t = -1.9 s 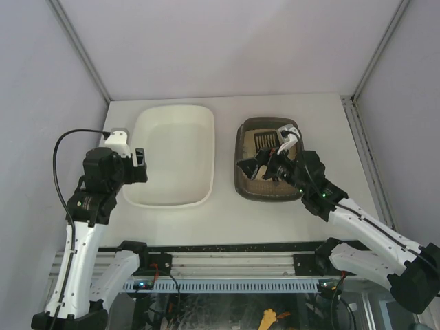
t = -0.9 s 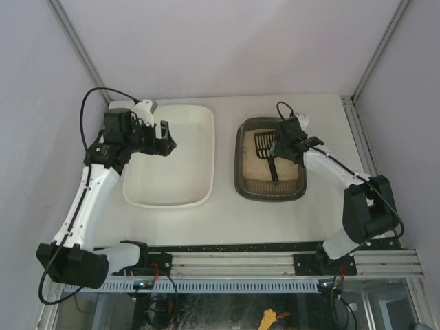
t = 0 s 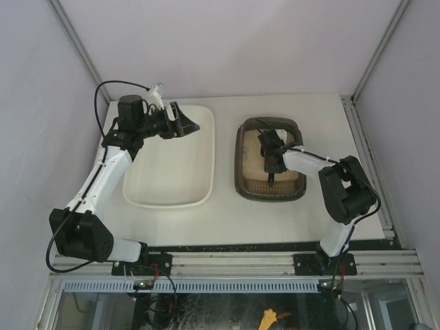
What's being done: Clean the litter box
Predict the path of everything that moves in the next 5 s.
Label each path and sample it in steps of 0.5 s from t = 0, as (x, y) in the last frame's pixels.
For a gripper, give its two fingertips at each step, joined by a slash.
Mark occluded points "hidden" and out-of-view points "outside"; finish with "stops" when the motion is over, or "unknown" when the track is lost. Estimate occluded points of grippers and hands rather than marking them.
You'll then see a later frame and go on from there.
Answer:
black slotted litter scoop: (272, 153) (267, 146) (263, 144) (261, 143) (259, 144) (257, 145) (256, 136) (251, 132) (256, 137) (279, 144) (269, 150)
robot's left gripper: (186, 129)/(200, 127) (225, 124)/(238, 127) (234, 124)/(247, 130) (235, 123)/(246, 133) (238, 124)/(245, 138) (247, 128)/(254, 141) (248, 121)/(249, 121) (243, 124)/(244, 124) (243, 127)/(243, 127) (220, 124)/(237, 122) (225, 150)/(239, 135)
robot's right gripper: (271, 171)/(274, 171) (267, 167)/(270, 166) (260, 165)/(264, 165) (260, 164)/(264, 163) (260, 164)/(264, 163) (256, 167)/(260, 166) (249, 173)/(272, 169) (251, 170)/(262, 168) (253, 168)/(254, 168) (276, 176)/(278, 176) (271, 178)/(273, 179)

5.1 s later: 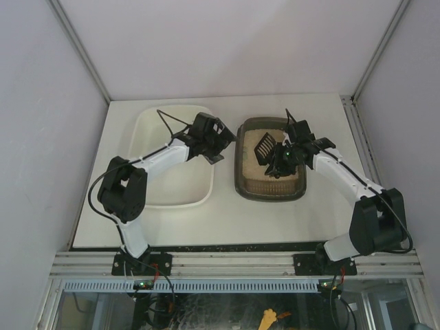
black slotted litter scoop: (267, 151) (263, 152) (254, 150) (257, 150) (254, 149) (254, 148) (258, 147) (264, 147) (268, 146) stops
robot's left gripper: (224, 156)/(238, 140) (227, 160)/(240, 143) (227, 159)/(240, 141) (226, 155)/(239, 137) (227, 153)/(240, 136) (227, 153)/(240, 136) (227, 152)/(240, 135) (202, 136)/(219, 123) (152, 125)/(172, 115) (137, 143)/(161, 136) (131, 150)/(155, 143)
robot's right gripper: (268, 174)/(270, 175) (264, 175)/(266, 175) (254, 174)/(256, 174) (255, 173)/(256, 174) (254, 174)/(255, 174) (249, 171)/(251, 171) (256, 172)/(257, 173) (263, 176)/(265, 176) (265, 179)/(265, 180) (265, 174)/(265, 174) (261, 171)/(261, 172)

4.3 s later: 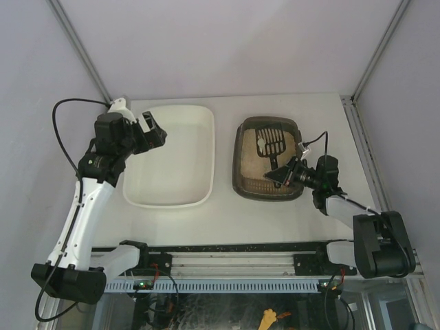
black slotted litter scoop: (272, 146) (271, 145) (271, 145) (270, 145) (268, 146) (262, 147) (225, 136) (193, 154) (189, 157) (247, 147) (276, 144)
small grey clump: (261, 143) (261, 145) (261, 146) (260, 147) (257, 148) (253, 151) (218, 143) hidden hidden (196, 195) (196, 195)
robot's left gripper: (141, 140)/(165, 133) (131, 148)/(156, 141) (133, 154)/(157, 147) (138, 154)/(161, 148) (141, 153)/(164, 150) (141, 152)/(164, 150) (112, 153)/(136, 146) (99, 145)/(123, 136) (105, 145)/(129, 137) (144, 142)/(167, 134) (204, 143)/(222, 130)
robot's right gripper: (264, 175)/(265, 175) (261, 173)/(261, 174) (263, 168)/(263, 169) (259, 169)/(259, 170) (261, 167)/(261, 168) (256, 171)/(256, 172) (219, 170)/(220, 170) (203, 188)/(205, 188) (208, 181)/(210, 180) (257, 162)/(259, 161) (268, 186)/(270, 186)

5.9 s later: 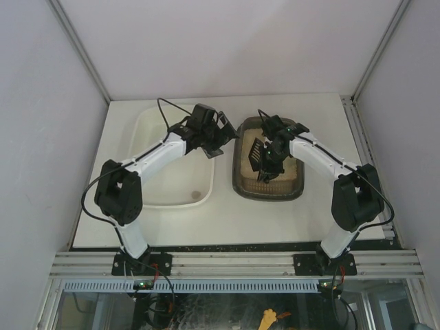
black slotted litter scoop: (258, 157) (259, 156) (255, 154) (253, 153) (254, 155) (255, 156) (250, 153) (261, 153) (270, 153) (279, 150) (278, 149)
small grey clump: hidden hidden hidden hidden hidden hidden hidden (260, 153) (263, 150) (270, 151) (268, 151)
robot's left gripper: (224, 151)/(240, 137) (220, 144)/(236, 129) (212, 138)/(227, 122) (206, 134)/(221, 118) (206, 132)/(220, 115) (207, 135)/(221, 118) (207, 135)/(220, 118) (205, 133)/(219, 116) (166, 134)/(184, 121) (129, 148)/(152, 139) (124, 158)/(148, 148)
robot's right gripper: (261, 181)/(263, 182) (261, 183)/(263, 184) (250, 181)/(252, 182) (248, 177)/(250, 178) (254, 183)/(256, 183) (258, 185)/(260, 185) (247, 180)/(249, 181) (256, 181)/(257, 182) (260, 180)/(261, 181) (266, 183)/(267, 183) (263, 174)/(263, 175)

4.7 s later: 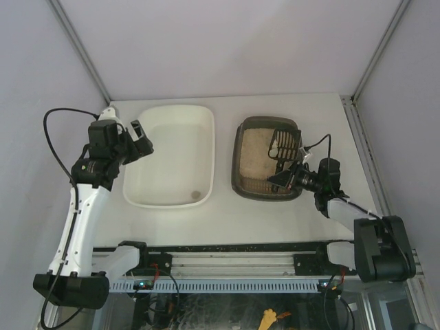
black slotted litter scoop: (283, 149) (275, 149) (273, 147) (266, 150) (265, 147) (264, 146) (263, 146) (262, 146) (260, 142) (239, 128) (205, 141)
small grey clump: (274, 152) (265, 150) (262, 149) (255, 153) (255, 148) (254, 146) (253, 145) (253, 144) (258, 140) (232, 133) (201, 149)
robot's left gripper: (126, 153)/(150, 143) (124, 159)/(148, 150) (123, 159)/(147, 150) (116, 161)/(140, 148) (120, 160)/(144, 149) (124, 160)/(148, 150) (125, 159)/(149, 150) (123, 158)/(148, 151) (124, 156)/(149, 150) (109, 154)/(127, 145) (94, 159)/(115, 145)
robot's right gripper: (267, 179)/(267, 179) (261, 174)/(261, 175) (260, 174)/(260, 174) (255, 176)/(255, 177) (252, 172)/(252, 173) (257, 168)/(257, 169) (254, 172)/(254, 173) (255, 170)/(255, 171) (251, 173)/(251, 174) (232, 164)/(233, 165) (207, 179)/(209, 179)

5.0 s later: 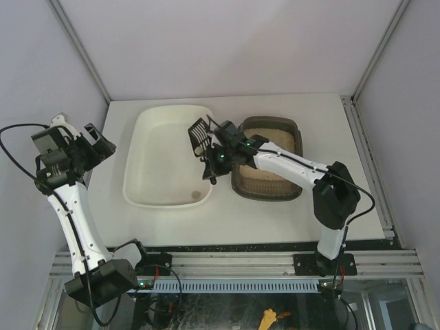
black slotted litter scoop: (202, 142) (176, 157) (223, 135) (262, 148) (270, 150) (274, 145) (268, 142) (265, 143) (265, 145) (263, 152) (264, 153)
small grey clump: (199, 151) hidden (179, 201) stops
robot's left gripper: (93, 160)/(114, 145) (89, 163)/(110, 148) (108, 154)/(130, 143) (182, 136)/(203, 131) (188, 149)/(206, 142) (173, 152)/(191, 143) stops
robot's right gripper: (205, 179)/(207, 178) (200, 181)/(202, 180) (224, 172)/(226, 171) (265, 183)/(267, 183) (273, 183)/(275, 183) (274, 175)/(276, 175) (267, 171)/(269, 172) (256, 171)/(257, 172) (251, 172)/(252, 173) (250, 180)/(251, 181) (252, 180)/(253, 181)

